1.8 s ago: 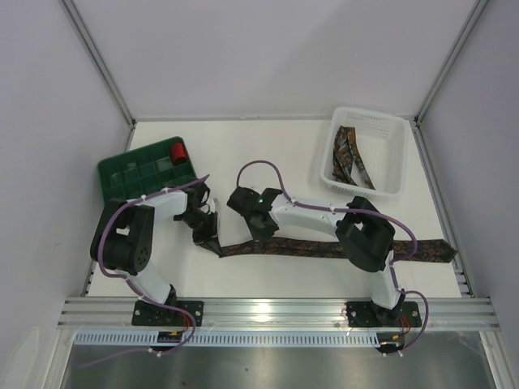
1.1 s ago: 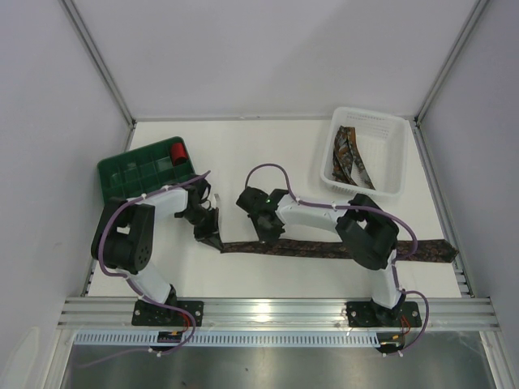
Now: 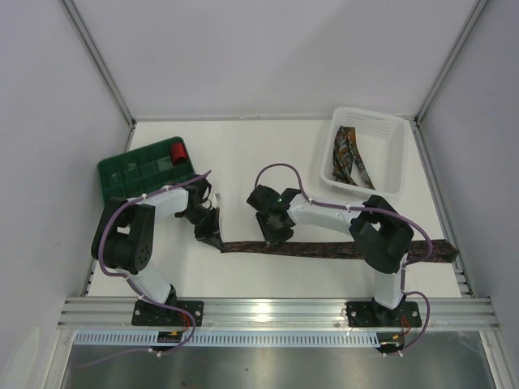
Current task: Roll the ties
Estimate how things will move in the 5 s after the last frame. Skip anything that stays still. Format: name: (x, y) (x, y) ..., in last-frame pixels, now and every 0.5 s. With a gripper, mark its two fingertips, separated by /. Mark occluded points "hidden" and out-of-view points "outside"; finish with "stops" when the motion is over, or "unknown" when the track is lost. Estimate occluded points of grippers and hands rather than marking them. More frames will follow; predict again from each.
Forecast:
dark patterned tie: (344, 250) (344, 250) (344, 250) (345, 250) (349, 250) (351, 251) (355, 251) stops
robot's left gripper: (222, 247)/(222, 247) (222, 248)/(222, 248) (222, 248)/(222, 248) (222, 245)/(222, 245) (232, 239)/(232, 239) (250, 234)/(250, 234) (253, 236)/(253, 236) (254, 234)/(254, 234) (254, 235)/(254, 235) stops
robot's right gripper: (271, 245)/(280, 242) (250, 250)/(255, 248) (249, 246)/(253, 245) (252, 245)/(252, 245) (251, 245)/(251, 245) (247, 249)/(247, 249) (259, 241)/(259, 241) (261, 242)/(261, 242) (250, 248)/(250, 248) (251, 246)/(251, 246) (254, 245)/(254, 245)

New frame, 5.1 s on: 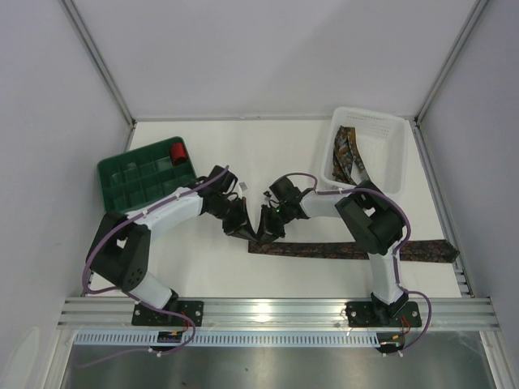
robot's left gripper: (256, 239)/(256, 239) (262, 244)/(262, 244) (263, 244)/(263, 244) (265, 241)/(265, 241) (271, 244)/(271, 244) (274, 246)/(274, 246) (273, 246)/(277, 245) (272, 243)/(276, 242) (265, 240)/(269, 239) (252, 242)/(256, 241) (251, 243)/(259, 241)
robot's right gripper: (254, 245)/(254, 245) (255, 247)/(255, 247) (263, 246)/(263, 246) (272, 240)/(272, 240) (281, 250)/(281, 250) (283, 242)/(283, 242) (284, 241)/(284, 241) (283, 242)/(283, 242) (277, 236)/(277, 236) (272, 245)/(272, 245) (279, 250)/(279, 250)

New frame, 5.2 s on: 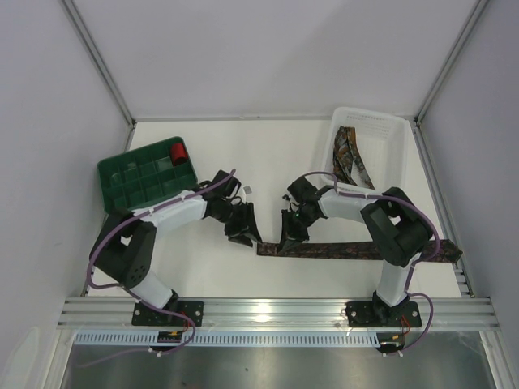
dark patterned tie: (361, 250) (361, 250) (361, 250) (357, 249) (352, 249) stops
robot's left gripper: (253, 244)/(261, 242) (257, 247)/(265, 244) (258, 249)/(266, 246) (261, 249)/(261, 249) (251, 252)/(251, 252) (250, 249)/(250, 249) (249, 247)/(249, 247) (250, 245)/(250, 245) (260, 240)/(260, 240) (267, 243)/(267, 243) (269, 241)/(269, 241)
robot's right gripper: (280, 251)/(280, 251) (281, 250)/(281, 250) (281, 250)/(281, 250) (280, 248)/(280, 248) (275, 247)/(275, 247) (274, 249)/(274, 249) (269, 249)/(269, 249) (267, 251)/(267, 251) (263, 248)/(263, 248) (265, 249)/(265, 249) (276, 241)/(276, 241)

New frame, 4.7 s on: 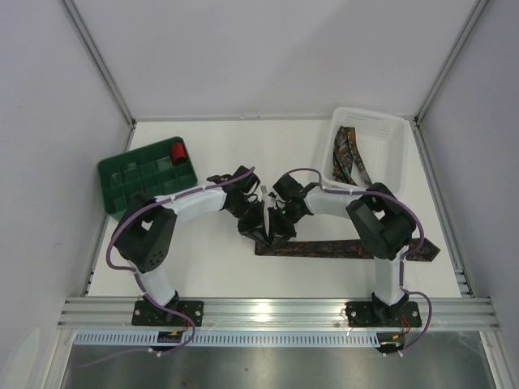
robot's left gripper: (267, 243)/(267, 243) (273, 240)/(273, 240) (275, 244)/(280, 243) (274, 242)/(283, 240) (269, 238)/(279, 236) (251, 243)/(262, 239) (256, 244)/(268, 239) (260, 248)/(271, 243) (268, 250)/(272, 248) (265, 249)/(267, 248) (264, 246)/(265, 245)
robot's right gripper: (268, 248)/(268, 248) (284, 239)/(284, 239) (289, 239)/(289, 239) (290, 238)/(290, 238) (281, 235)/(281, 235) (278, 239)/(278, 239) (281, 243)/(281, 243) (284, 244)/(284, 244) (284, 244)/(284, 244) (283, 245)/(283, 245) (277, 246)/(277, 246)

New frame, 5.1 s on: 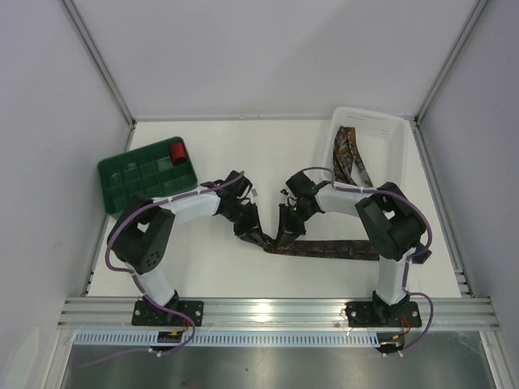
robot's left gripper: (264, 244)/(266, 244) (272, 241)/(274, 240) (279, 244)/(281, 243) (286, 251)/(288, 250) (283, 256)/(296, 255) (284, 245)/(300, 243) (256, 260)/(273, 256) (256, 260)/(272, 256) (264, 258)/(280, 251) (267, 261)/(282, 252) (276, 256)/(288, 250)
robot's right gripper: (276, 245)/(276, 245) (273, 242)/(273, 242) (278, 244)/(278, 244) (292, 236)/(292, 236) (302, 237)/(302, 237) (300, 238)/(300, 238) (291, 242)/(291, 242) (287, 241)/(287, 241) (290, 248)/(290, 248) (294, 250)/(294, 250) (294, 249)/(294, 249)

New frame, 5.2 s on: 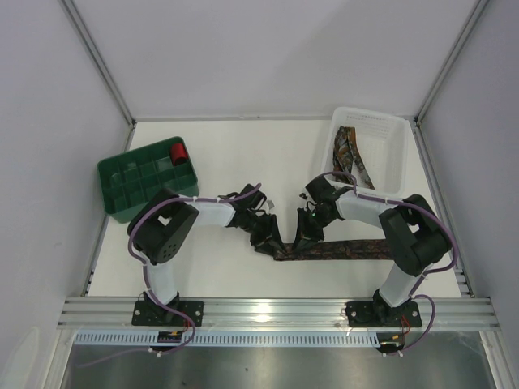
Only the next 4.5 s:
dark patterned tie: (350, 250) (341, 250) (336, 250) (334, 250) (335, 249) (336, 249) stops
robot's left gripper: (278, 256)/(286, 252) (273, 255)/(276, 254) (259, 255)/(262, 254) (262, 248)/(265, 247) (270, 247)/(273, 246) (277, 246)/(280, 245) (278, 247)/(291, 244) (277, 239)/(293, 236) (253, 253)/(270, 248) (262, 252)/(278, 245)
robot's right gripper: (294, 249)/(294, 249) (287, 251)/(287, 251) (275, 250)/(275, 250) (272, 249)/(272, 249) (273, 248)/(273, 248) (285, 242)/(285, 242) (298, 242)/(298, 242) (295, 236)/(295, 236) (287, 236)/(287, 236) (293, 243)/(293, 243)

